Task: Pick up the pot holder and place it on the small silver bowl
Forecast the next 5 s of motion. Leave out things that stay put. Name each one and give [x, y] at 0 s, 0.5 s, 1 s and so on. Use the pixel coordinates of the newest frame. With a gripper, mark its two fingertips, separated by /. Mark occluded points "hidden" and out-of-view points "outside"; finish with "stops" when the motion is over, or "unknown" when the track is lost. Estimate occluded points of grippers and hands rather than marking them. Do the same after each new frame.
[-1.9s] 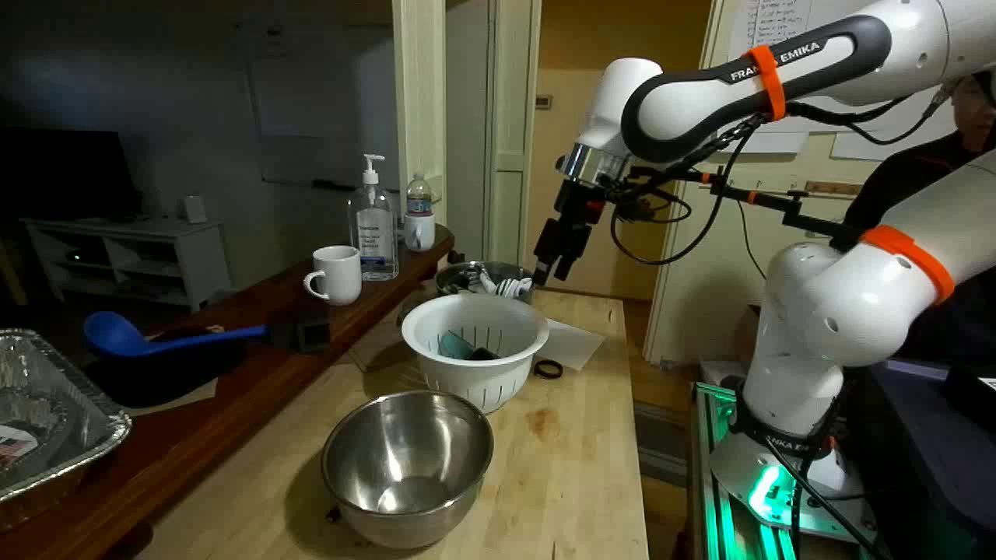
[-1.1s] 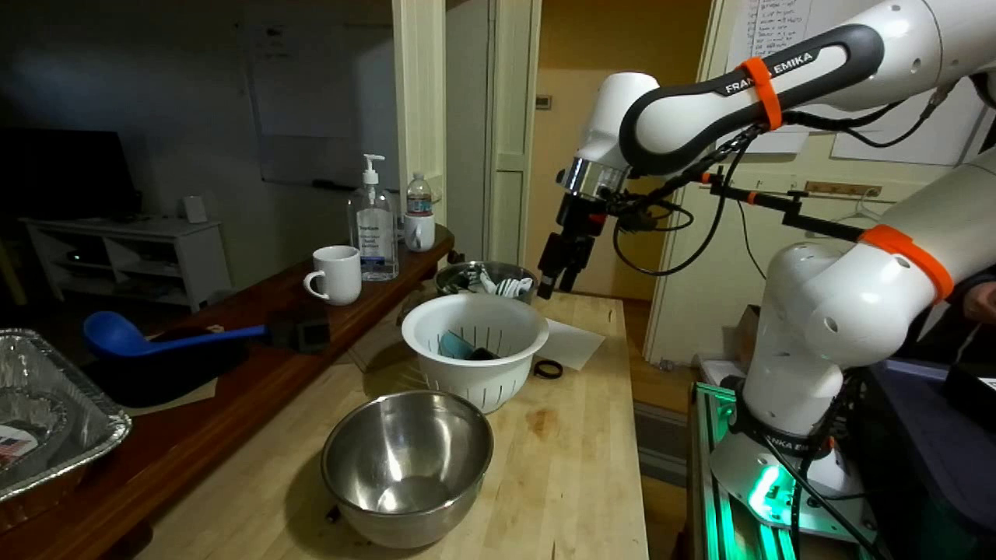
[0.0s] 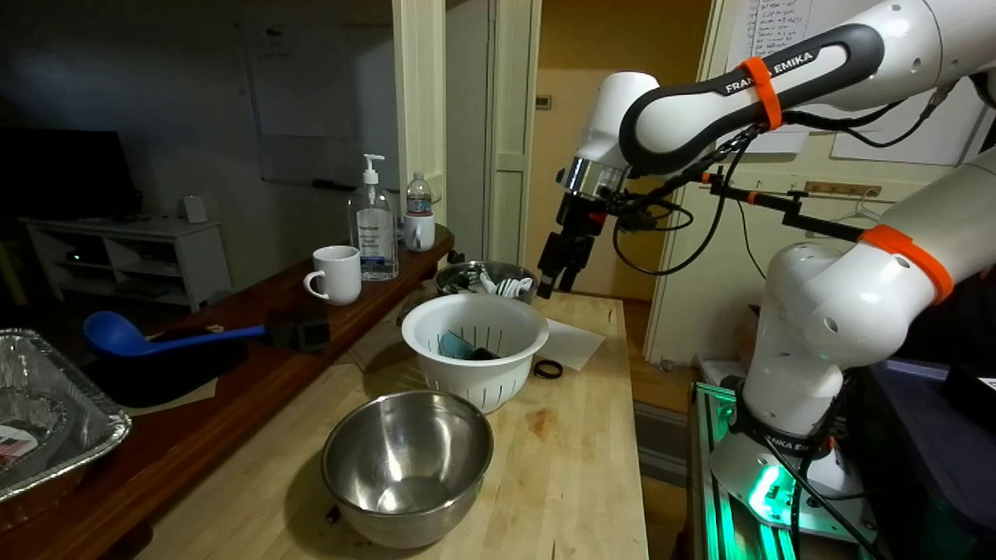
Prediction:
gripper: [563, 291]/[543, 299] [532, 232]/[511, 239] [469, 156]/[449, 169] [438, 143]/[421, 160] [396, 130]/[384, 151] [274, 149]/[276, 179] [237, 149]/[246, 181] [201, 239]/[210, 274] [204, 312]/[196, 354] [209, 314]/[196, 356] [210, 321]/[195, 366]

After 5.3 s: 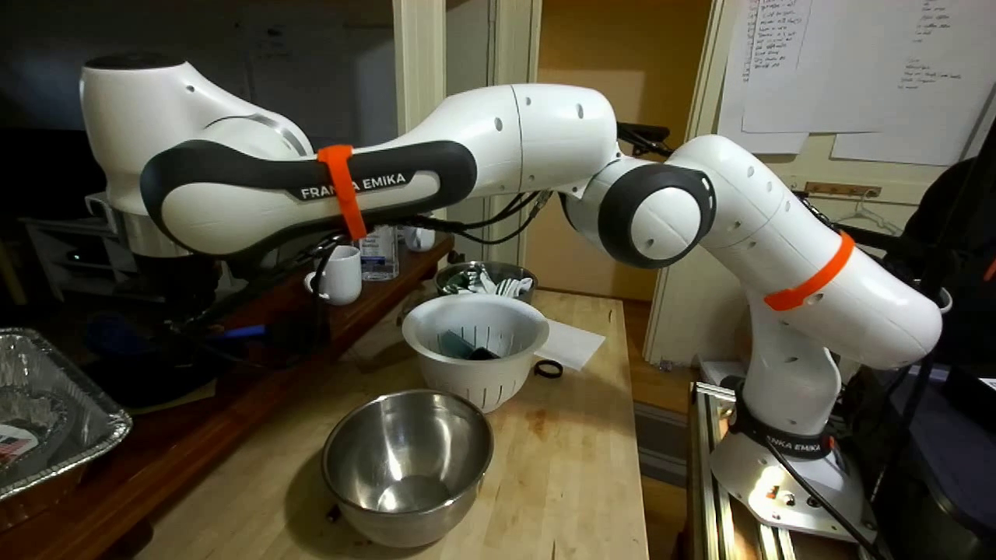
gripper: [208, 323]/[195, 369] [201, 336]/[191, 378] [198, 343]/[192, 385] [199, 358]/[197, 381] [199, 371]/[198, 372] [148, 322]/[148, 322] [109, 273]/[109, 274] [138, 331]/[138, 332] [239, 361]/[248, 378] [228, 345]/[248, 376] [206, 350]/[231, 388]

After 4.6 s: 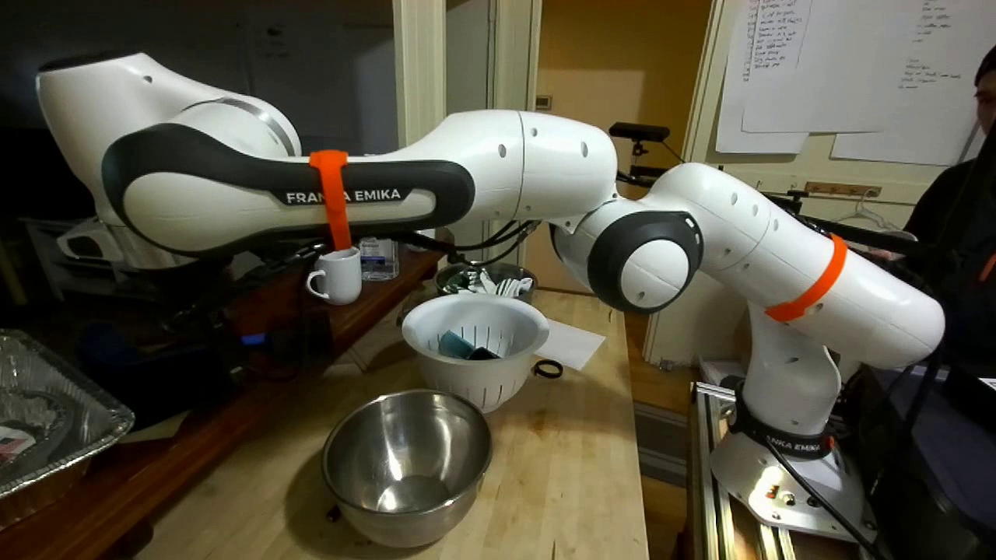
black pot holder: [159, 381] [159, 381] [159, 381] [157, 379] [152, 365] [150, 350] [145, 332] [143, 318] [136, 304] [124, 293] [137, 319]
blue ladle: [157, 345] [157, 345] [157, 345] [157, 345] [157, 341] [160, 333] [165, 324] [173, 327] [178, 331] stops
gripper: [222, 339]/[244, 375] [204, 353]/[229, 391] [215, 371]/[226, 388] [220, 380]/[224, 384] [213, 364]/[216, 368] [207, 336]/[209, 340] [194, 311]/[194, 316] [189, 285]/[188, 290] [181, 258]/[179, 263] [163, 246]/[160, 251] [197, 279]/[192, 284]

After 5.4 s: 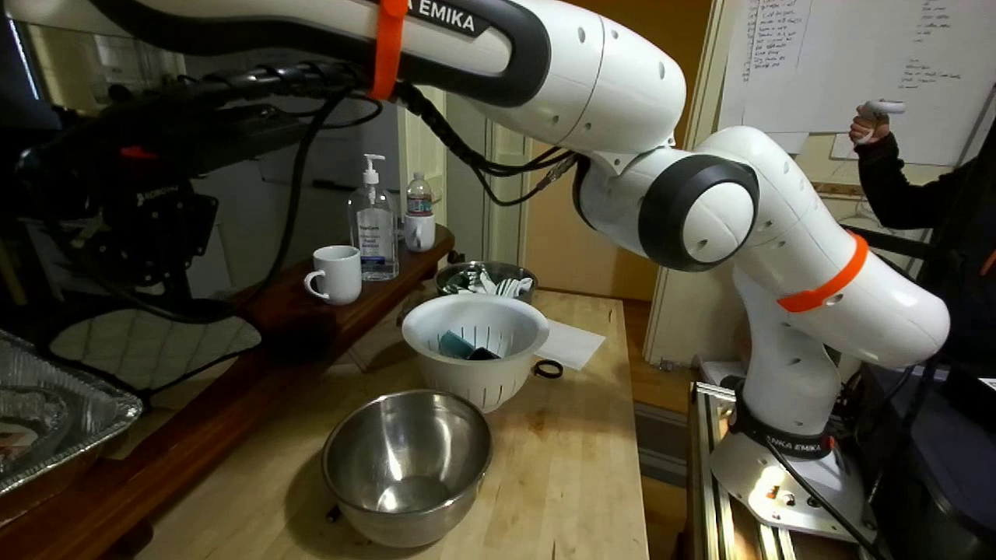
black pot holder: [146, 345] [147, 391] [143, 437] [129, 484] [116, 530] [105, 556] [137, 555] [203, 556] [240, 552] [253, 542] [285, 526]
gripper: [181, 300]/[173, 306] [161, 350]/[146, 355] [144, 372]/[126, 378] [136, 416]/[117, 423] [132, 528]/[110, 538] outside outside outside outside [168, 514]/[166, 508] [217, 493]/[214, 487]

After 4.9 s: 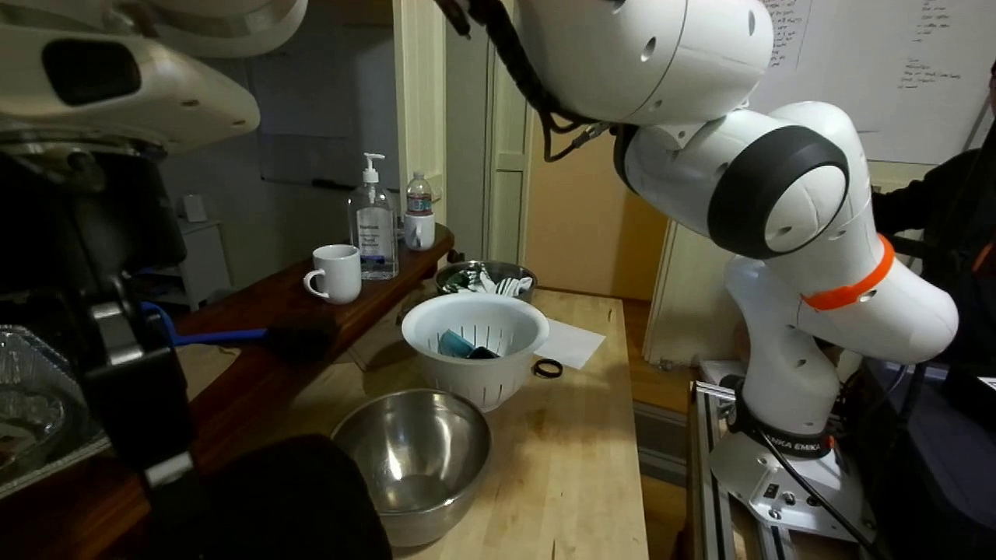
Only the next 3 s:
black pot holder: [272, 529] [368, 503] [446, 470] [444, 459] [412, 410] [348, 402] [377, 457]
gripper: [199, 504]/[196, 498] [312, 447]/[311, 443] [405, 408]/[405, 404] [406, 409]/[405, 405] [362, 349]/[360, 345] [312, 355]/[309, 350] [312, 401]/[301, 387]

